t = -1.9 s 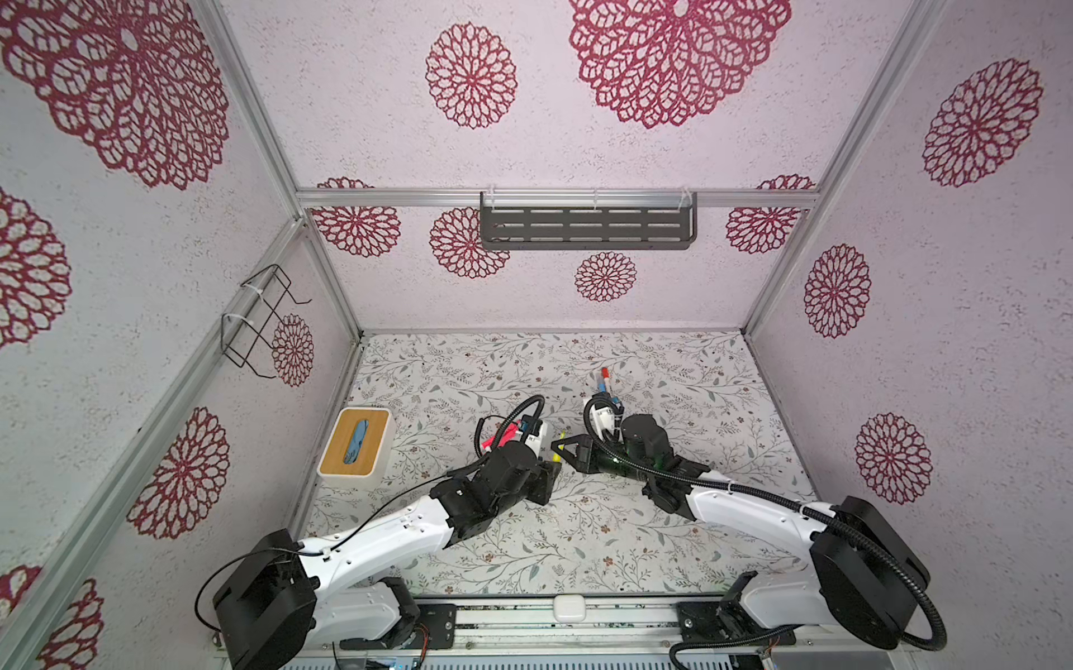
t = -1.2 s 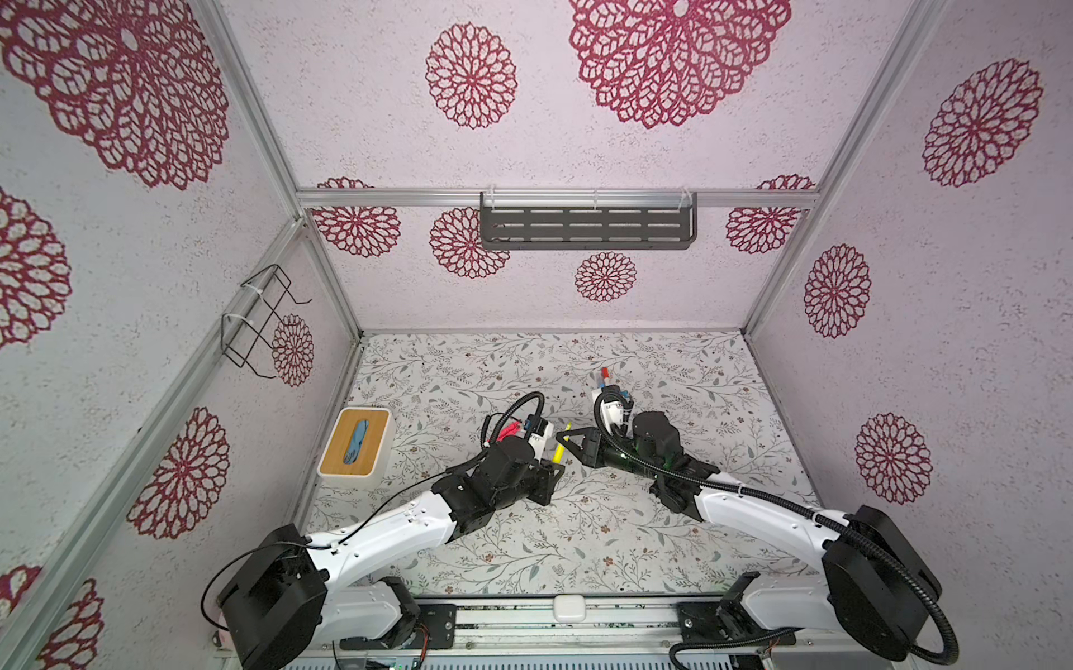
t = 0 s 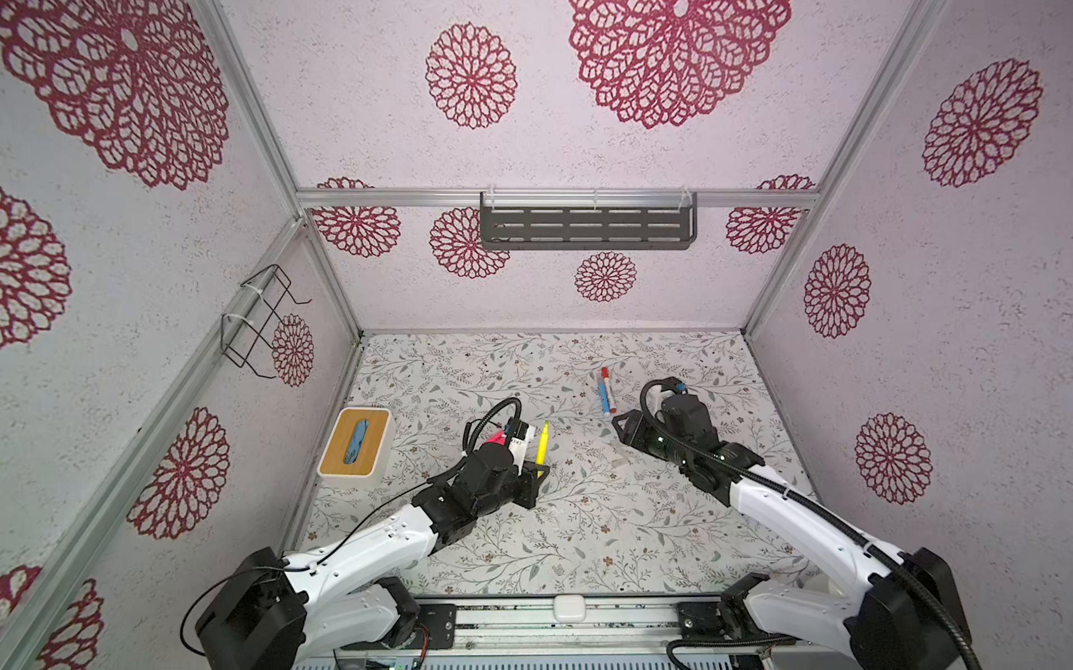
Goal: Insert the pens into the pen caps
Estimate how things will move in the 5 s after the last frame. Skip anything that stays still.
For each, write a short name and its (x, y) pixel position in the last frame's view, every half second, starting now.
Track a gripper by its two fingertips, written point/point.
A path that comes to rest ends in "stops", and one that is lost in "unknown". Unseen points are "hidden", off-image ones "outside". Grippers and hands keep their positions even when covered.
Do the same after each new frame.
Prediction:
yellow highlighter pen: (543, 449) (538, 452) (535, 452) (533, 452) (530, 451) (530, 451) (530, 451) (534, 455) (552, 461) (562, 463) (566, 464)
robot's left gripper: (541, 468)/(548, 470) (537, 471)/(543, 474) (534, 473)/(541, 475) (532, 474)/(539, 476) (530, 471)/(537, 474) (529, 472)/(535, 474) (528, 472)/(535, 474) (537, 471)/(543, 474) (556, 476)/(562, 480) (566, 483)/(572, 487) (569, 483)/(574, 487)
robot's right gripper: (615, 421)/(631, 428) (626, 450)/(641, 458) (621, 449)/(635, 458) (613, 453)/(627, 462) (617, 457)/(629, 463) (619, 459)/(625, 462) (614, 452)/(619, 454) (598, 432)/(602, 433) (592, 411)/(594, 411) (582, 411)/(584, 410) (577, 414)/(579, 413)

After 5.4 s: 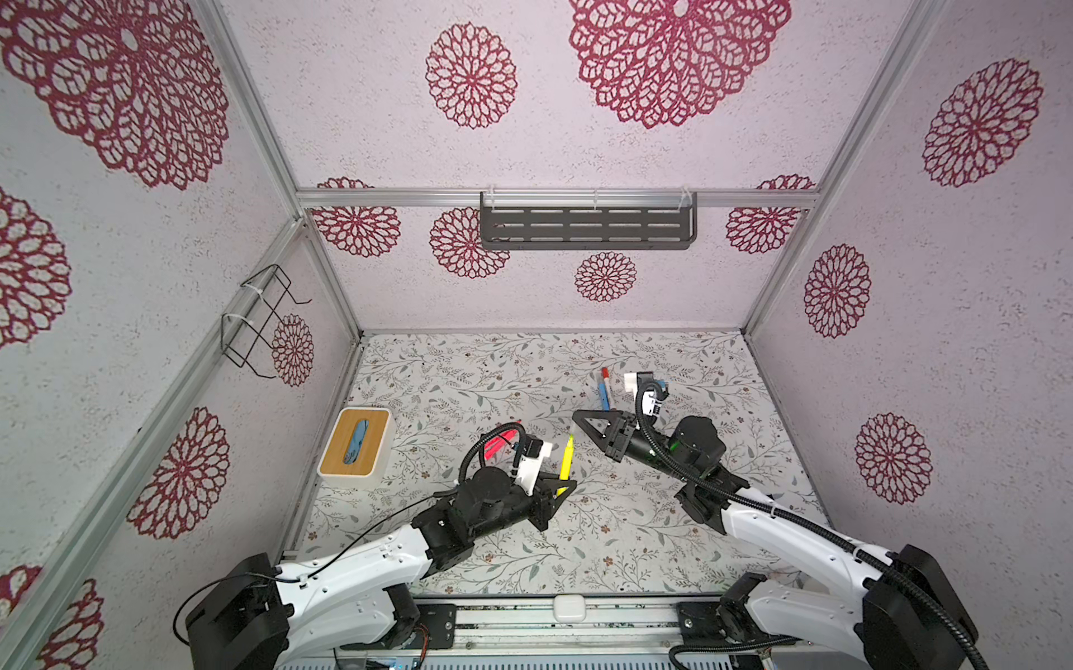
yellow highlighter pen: (567, 464) (566, 464) (565, 465) (566, 463) (567, 462) (567, 462) (556, 471) (546, 479) (541, 476) (534, 461) (527, 448)
clear pen cap: (573, 422) (570, 428) (569, 437) (570, 439) (570, 439) (570, 439) (560, 447) (549, 456) (543, 451) (535, 435) (526, 421)
robot's left gripper: (569, 481)/(575, 485) (569, 480)/(575, 484) (568, 479)/(574, 483) (571, 474)/(577, 478) (571, 473)/(576, 477) (571, 473)/(576, 477) (560, 480)/(565, 485) (548, 485)/(553, 489) (544, 492)/(549, 496) (540, 460)/(545, 464) (539, 460)/(544, 464)
robot's right gripper: (574, 415)/(575, 414) (570, 422)/(572, 421) (569, 429)/(571, 426) (585, 424)/(595, 415) (564, 408)/(577, 401) (557, 418)/(565, 413) (551, 432)/(555, 430) (539, 441)/(543, 439) (533, 449)/(536, 446) (560, 451)/(573, 438) (545, 451)/(556, 438)

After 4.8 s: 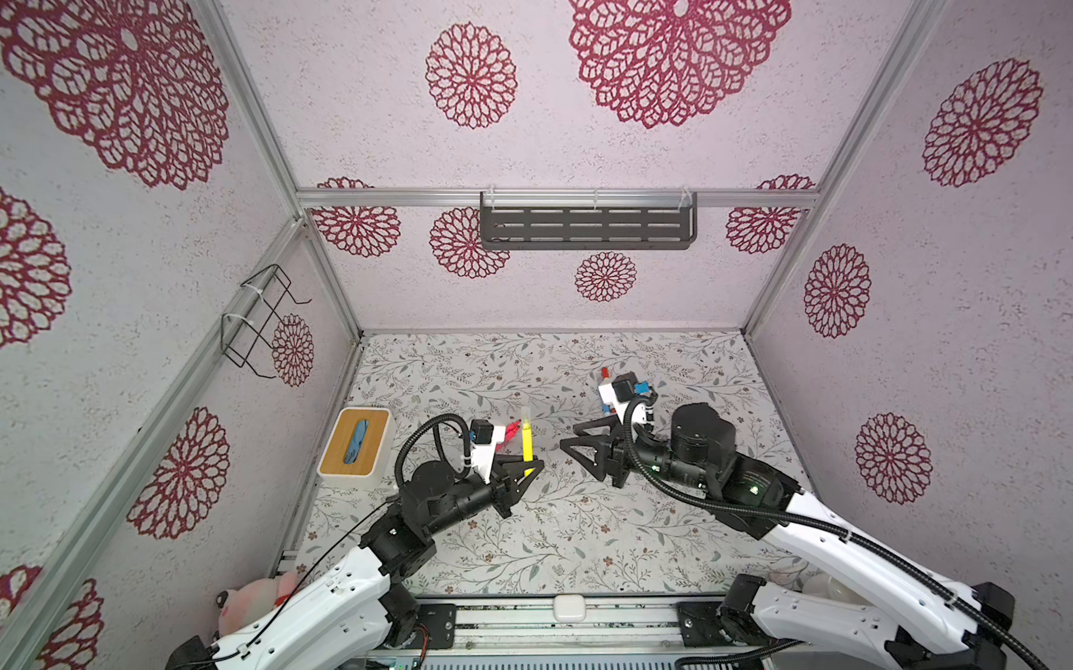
yellow highlighter pen: (526, 449) (529, 447) (531, 446) (548, 429) (569, 408) (573, 405) (576, 407) (586, 404) stops
clear pen cap: (525, 422) (527, 421) (529, 419) (548, 404) (571, 386) hidden hidden hidden hidden hidden (587, 390)
robot's left gripper: (538, 461)/(543, 465) (541, 459)/(545, 463) (543, 460)/(547, 465) (544, 460)/(549, 464) (514, 453)/(537, 460) (506, 456)/(530, 461) (501, 458)/(525, 462) stops
robot's right gripper: (561, 443)/(572, 429) (533, 445)/(544, 433) (523, 448)/(530, 439) (520, 447)/(523, 443) (557, 406)/(562, 405) (570, 396)/(576, 396) (568, 397)/(573, 396) (587, 394)/(592, 393) (591, 395)/(596, 394) (589, 393)/(600, 391) (572, 386)/(583, 384)

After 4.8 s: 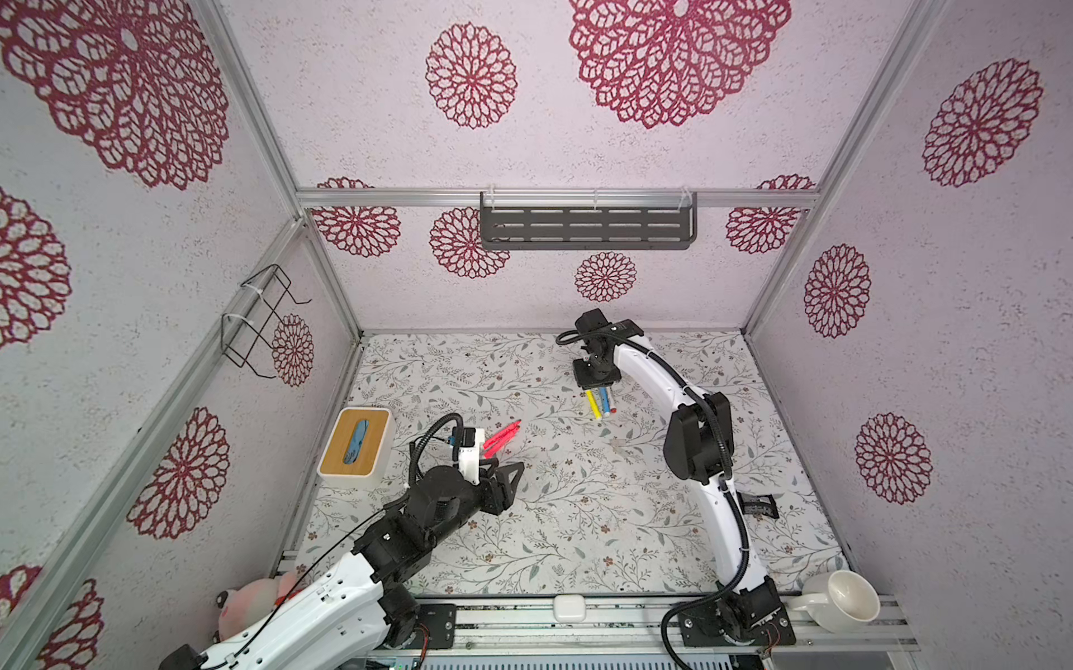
robot's left gripper: (499, 462)/(523, 467) (498, 461)/(521, 466) (496, 463)/(520, 467) (496, 463)/(520, 467) (495, 464)/(519, 468) (493, 464)/(518, 469) (485, 463)/(512, 464) (482, 449)/(507, 446) (487, 441)/(510, 440) stops
robot's right gripper: (583, 385)/(593, 383) (568, 394)/(579, 392) (572, 402)/(584, 400) (580, 401)/(591, 400) (584, 399)/(596, 398) (578, 393)/(591, 391) (573, 384)/(588, 382) (588, 427)/(607, 424) (600, 450)/(618, 448) stops

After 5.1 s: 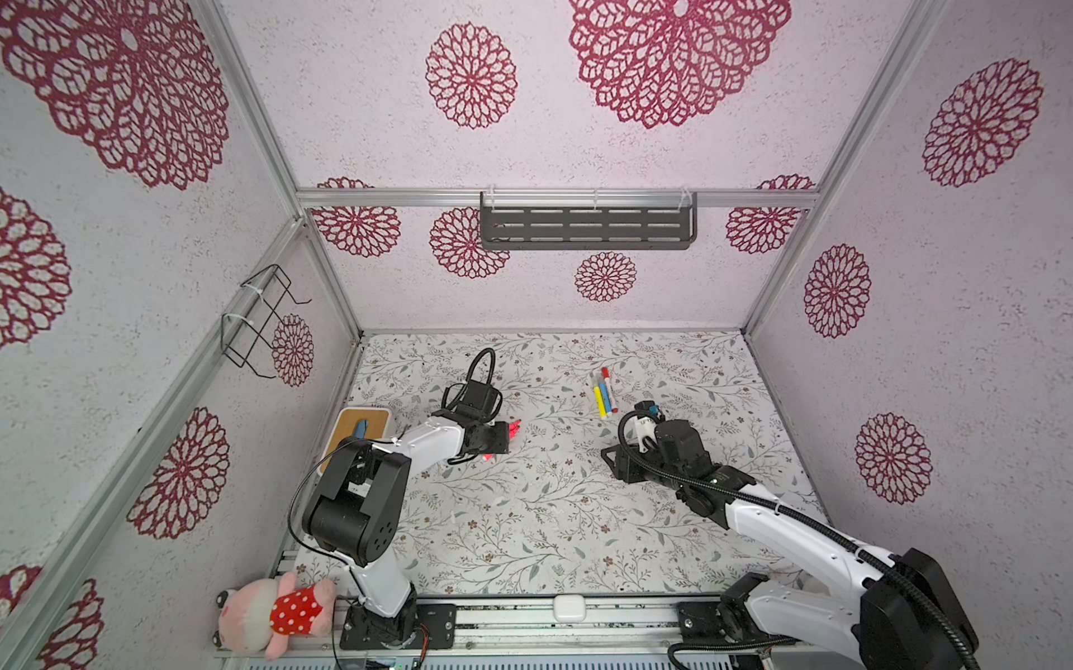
pink highlighter pen: (503, 441) (503, 441) (508, 441) (513, 442) (520, 443) (536, 445) (552, 446) (562, 451) stops
robot's left gripper: (488, 442)/(508, 442) (493, 444)/(511, 444) (497, 452)/(515, 453) (506, 457)/(520, 459) (513, 460)/(520, 462) (522, 477)/(528, 478) (545, 464)/(550, 465) (556, 470)/(562, 472) (560, 474)/(566, 476) (557, 472)/(571, 478) (560, 465)/(574, 471)
robot's right gripper: (602, 453)/(621, 451) (603, 454)/(622, 453) (604, 454)/(622, 452) (604, 453)/(623, 452) (607, 450)/(625, 449) (604, 457)/(624, 457) (576, 453)/(594, 454) (564, 448)/(578, 449) (561, 447)/(568, 448) stops

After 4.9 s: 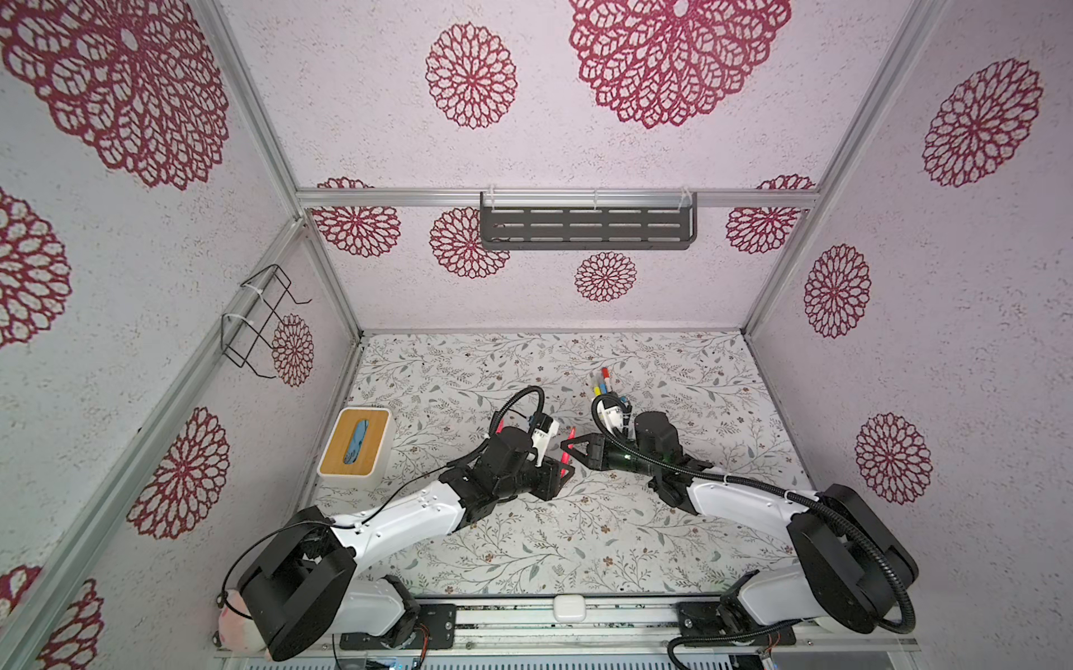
pink highlighter pen: (567, 452) (567, 452) (567, 451) (544, 452) (530, 452) (521, 456) stops
robot's left gripper: (560, 466)/(574, 472) (562, 464)/(572, 469) (563, 464)/(569, 466) (543, 466)/(549, 468) (528, 462)/(534, 464) (522, 470)/(528, 472) stops
robot's right gripper: (562, 445)/(565, 445) (561, 446)/(564, 447) (560, 446)/(565, 446) (590, 432)/(609, 434) (616, 441)/(639, 444) (619, 441)/(641, 443) (610, 441)/(629, 443) (604, 445)/(622, 447) (594, 446)/(612, 447) (588, 456)/(605, 456) (596, 459)/(614, 459)

